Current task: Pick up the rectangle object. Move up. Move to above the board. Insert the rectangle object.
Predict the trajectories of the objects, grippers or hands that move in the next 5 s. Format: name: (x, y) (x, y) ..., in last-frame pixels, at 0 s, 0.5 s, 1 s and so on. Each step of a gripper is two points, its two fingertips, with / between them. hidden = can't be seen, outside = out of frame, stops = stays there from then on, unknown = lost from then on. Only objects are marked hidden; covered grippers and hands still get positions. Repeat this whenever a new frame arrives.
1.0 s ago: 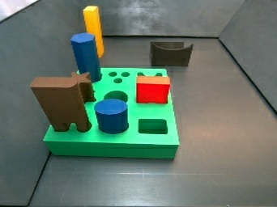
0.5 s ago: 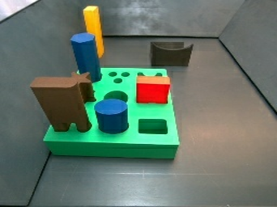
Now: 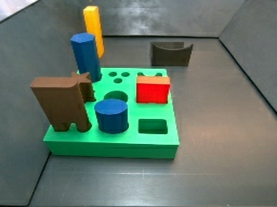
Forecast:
yellow rectangular block: (94, 33) (94, 33) (94, 33) (95, 31) (96, 30) (94, 19) (92, 7) (92, 3) (100, 4) (119, 5) (136, 8)
gripper: (121, 2)/(94, 2) (105, 16)/(79, 14) (101, 24)/(85, 23) (100, 21)/(88, 21) (100, 20)/(89, 20) (99, 8)/(87, 8) outside outside outside outside outside

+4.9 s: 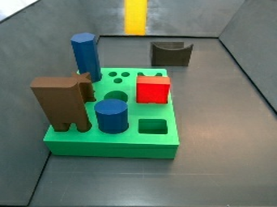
yellow rectangular block: (135, 6) (136, 14) (135, 23) (132, 31) (134, 37) (138, 43) (140, 49) (151, 50) (165, 58) (163, 82) (163, 100)
gripper: outside outside outside outside (143, 22)/(123, 14) (140, 33)/(127, 23) (138, 40)/(131, 29) (145, 40)/(144, 29) (161, 47)/(160, 36) (167, 70)/(165, 57) (157, 83)/(157, 70)

